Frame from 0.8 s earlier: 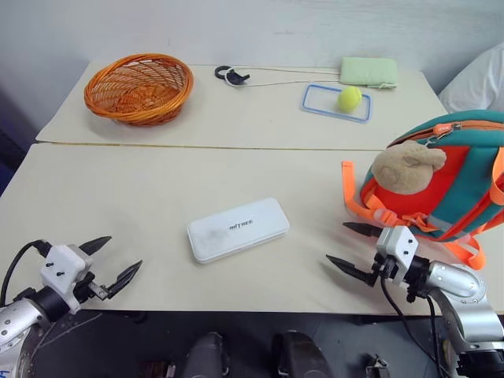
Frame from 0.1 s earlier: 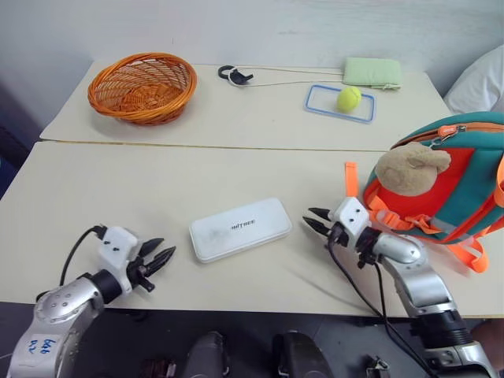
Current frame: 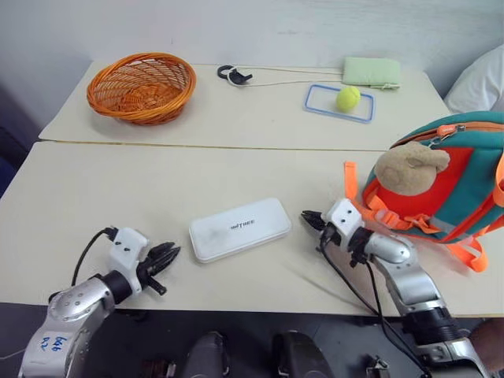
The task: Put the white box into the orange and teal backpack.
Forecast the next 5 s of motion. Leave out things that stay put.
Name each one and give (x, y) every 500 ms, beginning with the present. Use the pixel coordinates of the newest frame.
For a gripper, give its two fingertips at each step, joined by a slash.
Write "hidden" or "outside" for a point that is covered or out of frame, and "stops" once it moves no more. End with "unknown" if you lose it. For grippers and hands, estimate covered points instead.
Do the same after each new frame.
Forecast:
white box: (239, 230) (235, 232) (233, 233) (233, 235) (238, 240) (242, 247) (242, 247) (238, 245) (243, 233) (245, 218) (251, 211)
left gripper: (175, 243)/(180, 247) (186, 236)/(189, 240) (170, 239)/(172, 242) (170, 235)/(172, 238) (187, 231)/(189, 234) (178, 231)/(181, 232) (180, 237)/(187, 231) (207, 247)/(216, 238) (222, 243)/(230, 235) (222, 235)/(229, 230) (231, 229)/(239, 228)
right gripper: (303, 211)/(301, 214) (286, 224)/(284, 227) (293, 228)/(292, 231) (293, 230)/(291, 232) (289, 236)/(287, 239) (302, 246)/(300, 249) (301, 244)/(300, 246) (291, 243)/(290, 246) (311, 250)/(308, 258) (401, 255)/(378, 273) (437, 221)/(419, 228)

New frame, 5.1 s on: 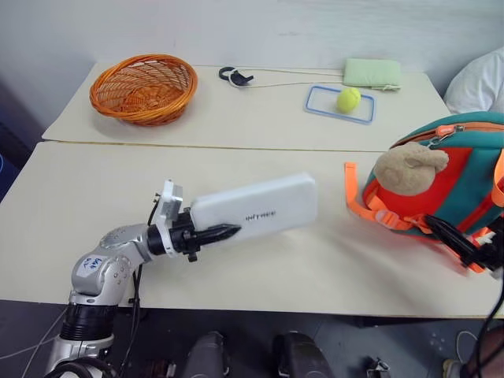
white box: (254, 209) (192, 165) (162, 155) (190, 158) (248, 166) (307, 175) hidden hidden hidden hidden hidden
orange and teal backpack: (447, 178) (421, 178) (333, 181) (335, 183) (340, 184) (345, 186) (334, 185) (331, 182) (329, 183) stops
beige plush zipper charm: (408, 168) (347, 139) (241, 165) (264, 200) (261, 204) (258, 208) (248, 206) (241, 173) (239, 169) (239, 171) (233, 169)
left gripper: (234, 228)/(242, 228) (182, 185)/(190, 180) (158, 176)/(163, 171) (177, 182)/(184, 180) (229, 181)/(232, 185) (280, 180)/(280, 190) (280, 168)/(278, 194) (233, 177)/(233, 217) (216, 149)/(230, 188) (230, 158)/(242, 193) (231, 168)/(236, 183)
right gripper: (437, 213)/(424, 217) (340, 189)/(330, 193) (283, 230)/(274, 235) (317, 232)/(310, 238) (313, 233)/(306, 238) (309, 233)/(302, 239) (303, 232)/(296, 237) (300, 228)/(293, 233) (298, 229)/(291, 233) stops

